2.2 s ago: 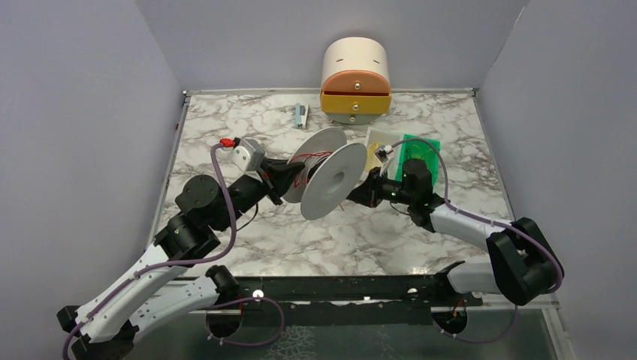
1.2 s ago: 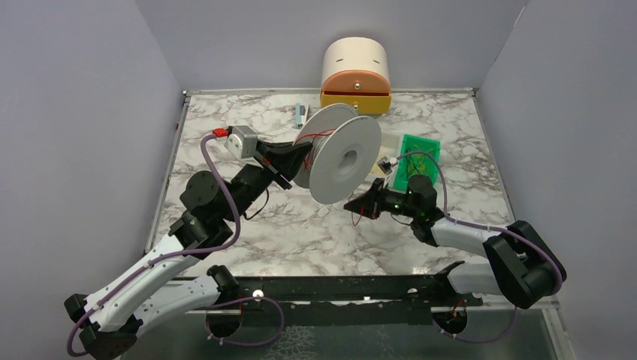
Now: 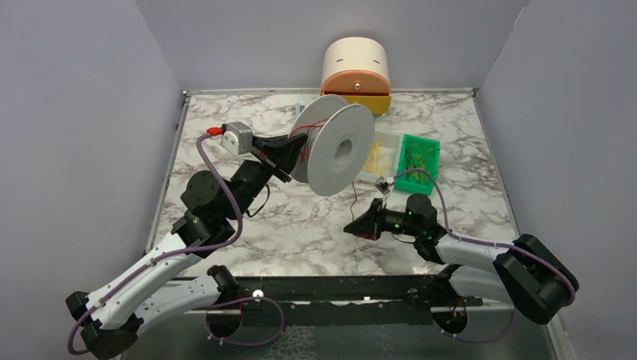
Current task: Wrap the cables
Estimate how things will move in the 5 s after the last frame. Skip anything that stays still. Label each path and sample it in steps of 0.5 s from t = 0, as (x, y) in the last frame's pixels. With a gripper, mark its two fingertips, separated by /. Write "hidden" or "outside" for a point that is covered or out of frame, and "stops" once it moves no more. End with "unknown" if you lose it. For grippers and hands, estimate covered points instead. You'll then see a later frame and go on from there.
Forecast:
grey plastic spool: (331, 145) (330, 143) (329, 143) (327, 142) (324, 142) (323, 148) (325, 155) stops
robot's right gripper: (345, 229)/(345, 229) (347, 233)/(348, 232) (348, 236)/(349, 234) (350, 239)/(351, 239) (351, 232)/(354, 228) (353, 203)/(361, 196) (351, 187)/(360, 184) (344, 178)/(351, 179) (335, 178)/(340, 180) stops

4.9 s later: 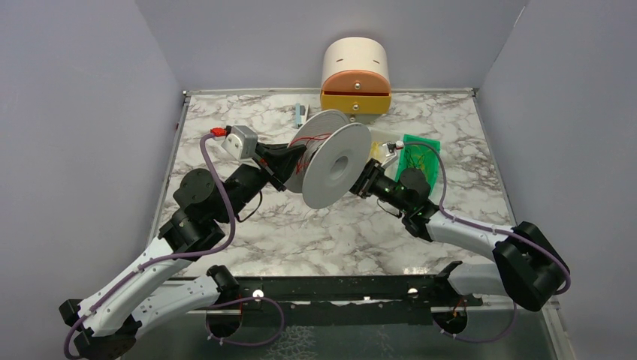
grey plastic spool: (327, 159) (327, 159) (320, 147) (315, 140) (316, 150) (319, 167) (323, 185) (323, 202) (322, 206) (323, 208) (333, 198)
thin red cable: (309, 152) (309, 152) (310, 148) (312, 150) (314, 159) (318, 170) (322, 184) (322, 194) (316, 199) (313, 202) (318, 191)
robot's left gripper: (304, 144)/(304, 145) (304, 145)/(304, 145) (297, 134)/(297, 134) (297, 127)/(297, 127) (297, 133)/(297, 134) (302, 152)/(303, 152) (307, 175)/(308, 175) (311, 190)/(312, 191) (303, 197)/(303, 197) (305, 196)/(305, 196) (312, 183)/(312, 183)
robot's right gripper: (333, 178)/(335, 179) (334, 178)/(334, 178) (331, 203)/(331, 203) (322, 241)/(322, 241) (304, 247)/(304, 247) (321, 203)/(321, 203) (341, 173)/(341, 173) (359, 144)/(359, 144) (363, 175)/(363, 175) (354, 196)/(354, 196) (350, 210)/(350, 210)

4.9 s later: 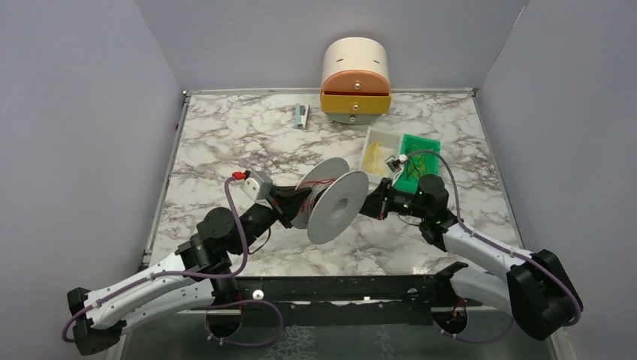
grey plastic spool: (329, 200) (344, 193) (342, 189) (334, 186) (327, 183) (326, 187) (321, 182) (319, 178) (324, 157) stops
thin red cable: (316, 194) (325, 181) hidden hidden hidden hidden hidden hidden hidden hidden hidden
robot's left gripper: (310, 187)/(310, 187) (322, 172)/(323, 172) (320, 153)/(320, 153) (314, 153)/(315, 153) (304, 170)/(304, 170) (304, 178)/(304, 178) (301, 178)/(302, 177) (297, 181)/(302, 177) (301, 189)/(308, 184) (298, 194)/(306, 189) (284, 196)/(295, 191)
robot's right gripper: (350, 207)/(350, 207) (352, 215)/(352, 215) (352, 208)/(352, 208) (343, 194)/(343, 194) (333, 201)/(333, 201) (334, 205)/(334, 205) (333, 196)/(333, 196) (332, 191)/(332, 191) (329, 188)/(331, 189) (334, 189)/(336, 190) (343, 186)/(347, 187)

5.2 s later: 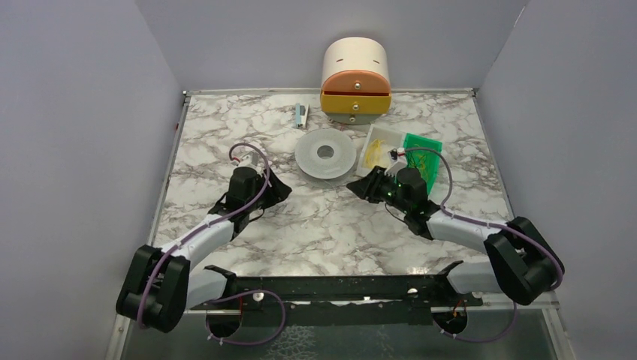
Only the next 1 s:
robot's left gripper: (277, 194)/(290, 189) (266, 168)/(291, 164) (251, 143)/(281, 143)
robot's right gripper: (349, 185)/(353, 186) (365, 160)/(381, 164) (383, 150)/(411, 159)

